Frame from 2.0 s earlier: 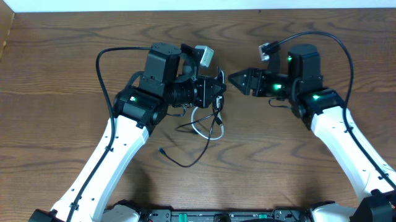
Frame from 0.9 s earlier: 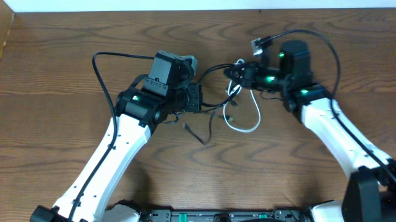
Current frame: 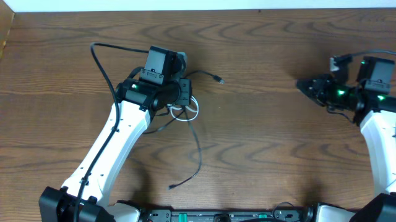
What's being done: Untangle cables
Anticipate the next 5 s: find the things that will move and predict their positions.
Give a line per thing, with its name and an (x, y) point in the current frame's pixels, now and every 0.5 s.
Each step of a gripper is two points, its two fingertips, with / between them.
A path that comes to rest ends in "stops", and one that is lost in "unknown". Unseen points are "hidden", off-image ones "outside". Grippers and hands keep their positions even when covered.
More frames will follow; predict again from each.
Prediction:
white cable: (184, 108) (222, 91) (223, 96) (231, 92) (256, 87) (259, 95) (265, 101) (271, 106) (271, 110) (252, 99) (254, 115)
thick black cable: (183, 99) (219, 85) (223, 92) (230, 92) (228, 88) (208, 97) (191, 95) (175, 91) (161, 87) (136, 63) (147, 69)
thin black cable: (184, 134) (207, 117) (215, 119) (228, 117) (216, 105) (189, 112) (170, 110) (154, 106) (139, 102) (118, 79) (134, 88)
robot's left gripper: (187, 89)/(188, 89) (221, 79)/(222, 79) (229, 70)/(229, 70) (234, 60)/(235, 60) (202, 61)/(203, 61) (179, 84)/(180, 83) (170, 81)/(171, 81) (155, 84)/(156, 84) (117, 78)/(119, 78) (86, 59)/(87, 59) (134, 55)/(135, 54)
robot's right gripper: (295, 83)/(298, 85) (252, 88)/(263, 89) (239, 97)/(248, 92) (231, 95)/(232, 94) (285, 107)/(285, 107) (306, 111)/(306, 111) (355, 127)/(355, 127) (368, 135)/(368, 135) (374, 138)/(374, 138) (374, 138)/(374, 138) (351, 117)/(358, 125)

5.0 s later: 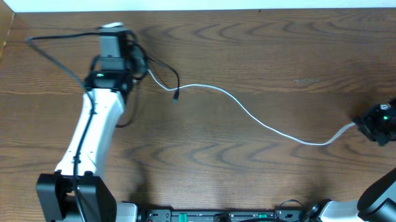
white cable: (254, 115) (262, 103) (245, 97) (230, 96) (217, 97) (220, 95) (245, 98) (241, 96) (218, 91) (213, 90) (213, 91)
thick black cable: (147, 69) (202, 65) (189, 76) (187, 81) (192, 82) (196, 79) (187, 76) (180, 79) (175, 87) (172, 95) (177, 99)
thin black cable: (134, 88) (193, 87) (188, 104) (189, 112) (196, 114) (198, 111) (185, 106) (177, 106) (172, 111) (166, 118) (166, 125)
robot's left gripper: (134, 55)/(135, 54) (184, 46)/(185, 46) (182, 41)/(183, 41) (191, 40)/(191, 40) (196, 44)/(196, 43) (196, 44)/(197, 44) (173, 46)/(174, 46) (172, 62)/(173, 62) (170, 65)/(171, 65) (158, 81)/(159, 80) (164, 88)/(165, 87)
robot's right gripper: (351, 117)/(358, 125) (318, 82)/(340, 90) (295, 67)/(308, 68) (230, 84)/(241, 67) (204, 83)/(212, 70) (208, 79)/(208, 79) (281, 89)/(281, 89) (238, 95)/(256, 89) (244, 84)/(263, 83) (234, 89)/(247, 95) (234, 87)/(234, 87)

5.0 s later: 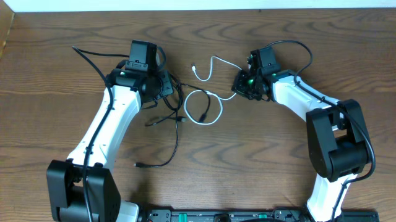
white cable: (213, 91) (294, 68) (338, 69) (368, 40) (377, 35) (379, 49) stops
thick black cable: (177, 99) (184, 94) (187, 93) (188, 93) (188, 93) (207, 89) (247, 82) (236, 86) (237, 86) (246, 82) (263, 84)
thin black cable: (166, 125) (166, 125) (168, 125) (170, 125) (170, 125) (188, 117) (229, 101) (221, 105) (226, 105) (238, 101) (261, 90)
robot's left gripper: (164, 88)/(165, 87) (168, 88)/(169, 88) (174, 87)/(175, 87) (180, 87)/(181, 87) (180, 87)/(181, 87) (202, 79)/(202, 79) (235, 73)/(235, 73) (232, 70)/(233, 70) (232, 70)/(233, 70) (216, 73)/(217, 73) (171, 80)/(172, 79)
robot's right gripper: (234, 87)/(234, 87) (353, 39)/(353, 39) outside outside outside (379, 20)/(395, 42) (298, 38)/(318, 47) (251, 67)/(266, 69) (230, 65)/(247, 66) (262, 77)/(281, 84) (292, 80)/(309, 87)

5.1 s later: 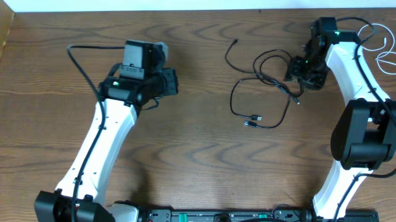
thick black cable: (267, 85) (267, 85) (267, 85) (270, 93) (274, 97) (265, 81) (266, 83) (266, 83) (265, 82) (263, 83) (268, 90)
thin black cable: (266, 88) (266, 88) (266, 88) (267, 97) (263, 98) (260, 85) (264, 78) (264, 78) (264, 77) (264, 74) (268, 75)
robot's left gripper: (175, 79)/(176, 79) (190, 83)/(191, 83) (196, 87)/(197, 87) (197, 87)/(198, 87) (203, 87)/(204, 87) (226, 84)/(231, 85) (251, 86)/(257, 89) (256, 81)/(262, 84) (257, 84)/(263, 87) (252, 83)/(256, 85) (243, 83)/(247, 84)
robot's right gripper: (284, 79)/(302, 86) (272, 79)/(285, 78) (274, 89)/(278, 88) (270, 103)/(276, 102) (268, 99)/(268, 99) (261, 75)/(261, 75) (262, 69)/(262, 69) (262, 68)/(262, 68) (261, 69)/(261, 69) (262, 68)/(262, 68) (272, 57)/(272, 57)

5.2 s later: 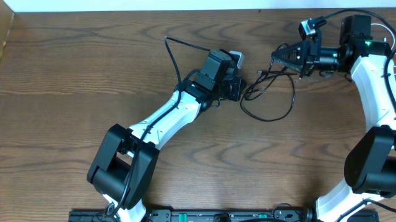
thick black cable: (270, 93) (278, 85) (281, 84) (260, 85) (253, 93) (246, 99) (243, 98) (243, 98) (243, 98) (243, 98) (239, 104)
thin black cable: (270, 75) (280, 69) (280, 69) (266, 72) (233, 74) (208, 77) (183, 69) (148, 67) (160, 85) (160, 86) (163, 86)
robot's left gripper: (240, 83)/(245, 84) (244, 85)/(252, 88) (254, 85)/(261, 89) (229, 92)/(230, 93) (207, 64)/(208, 65) (210, 34)/(211, 34) (171, 14)/(172, 14) (139, 27)/(140, 27) (152, 47)/(153, 47) (168, 53)/(169, 53) (170, 54)/(171, 54)
robot's right gripper: (273, 54)/(273, 54) (288, 46)/(288, 46) (288, 46)/(288, 46) (293, 57)/(293, 57) (338, 74)/(354, 91) (300, 67)/(316, 77) (262, 81)/(281, 87) (254, 103)/(268, 110) (255, 111)/(262, 118) (264, 109)/(270, 116) (271, 110)/(271, 110)

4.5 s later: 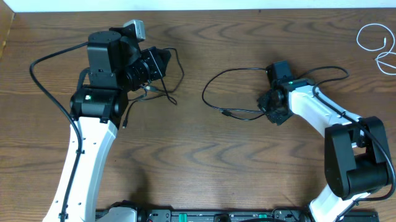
thick black cable: (243, 98) (239, 104) (293, 92) (353, 81) (372, 91) (371, 91) stops
thin black cable: (160, 86) (163, 86) (164, 87) (167, 86) (176, 84) (182, 84) (188, 84) (192, 84) (192, 84) (211, 78) (290, 57)
robot's left gripper: (168, 53)/(169, 53) (170, 54)/(171, 54) (170, 56)/(171, 55) (170, 56)/(171, 56) (192, 61)/(193, 61) (214, 62)/(215, 62) (224, 42)/(225, 43) (189, 38)/(190, 37) (189, 39)/(189, 38) (186, 47)/(194, 36) (180, 60)/(198, 46)
robot's right gripper: (264, 109)/(270, 116) (271, 110)/(271, 110) (334, 61)/(334, 61) outside outside (393, 52)/outside (285, 51)/(295, 55) (239, 74)/(251, 67) (202, 96)/(205, 81) (200, 81)/(200, 81) (319, 4)/(319, 4)

